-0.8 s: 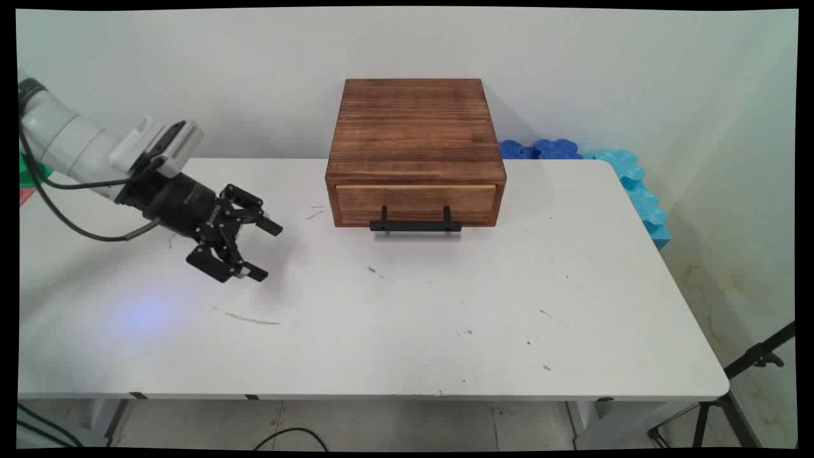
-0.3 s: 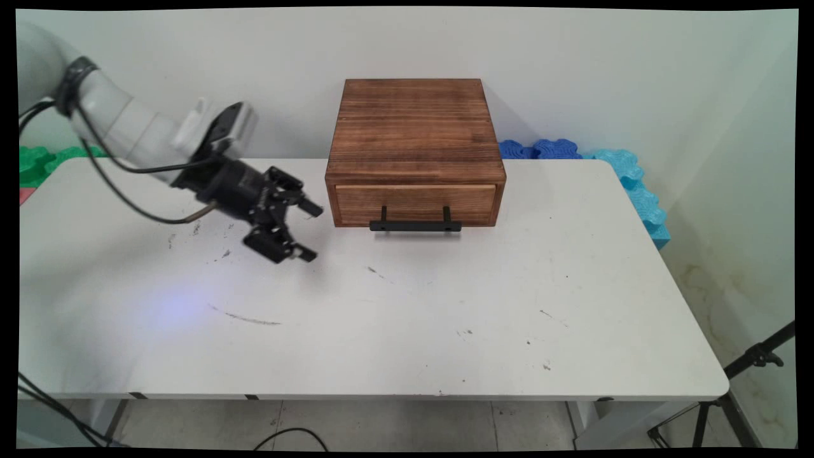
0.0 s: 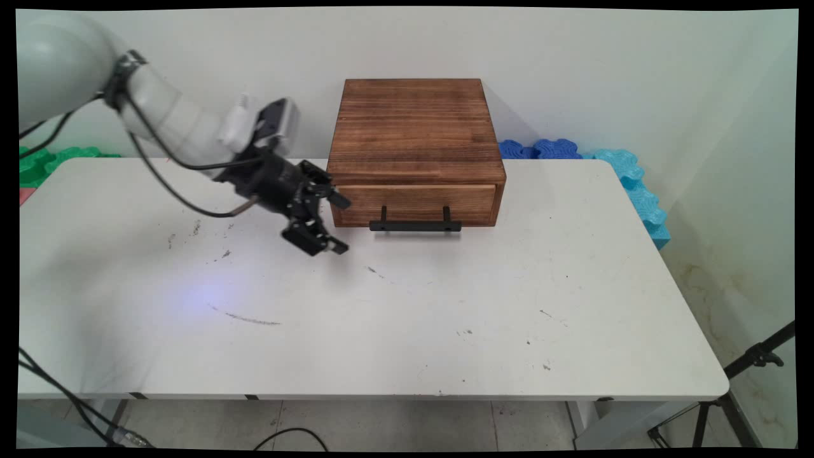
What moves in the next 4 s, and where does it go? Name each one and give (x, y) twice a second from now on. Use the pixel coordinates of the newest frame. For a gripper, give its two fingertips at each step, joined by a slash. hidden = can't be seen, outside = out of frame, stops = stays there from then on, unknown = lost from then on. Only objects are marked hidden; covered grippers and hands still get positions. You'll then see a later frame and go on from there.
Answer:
wooden drawer with black handle: (415, 168) (415, 168) (415, 168) (415, 168) (415, 168) (415, 173) (417, 190) (418, 212) (420, 234)
blue packet: hidden hidden hidden hidden hidden hidden (408, 193) (409, 211) (410, 234)
yellow snack packet: hidden hidden hidden hidden hidden hidden (450, 182) (451, 198) (453, 219)
black robot gripper: (348, 205)/(346, 249) (387, 205)/(389, 248) (410, 210)/(412, 253) (418, 216)/(420, 259) (421, 221)/(423, 264) (420, 228)/(422, 273) (417, 254)/(419, 300) (414, 284)/(417, 333) (413, 315)/(418, 367)

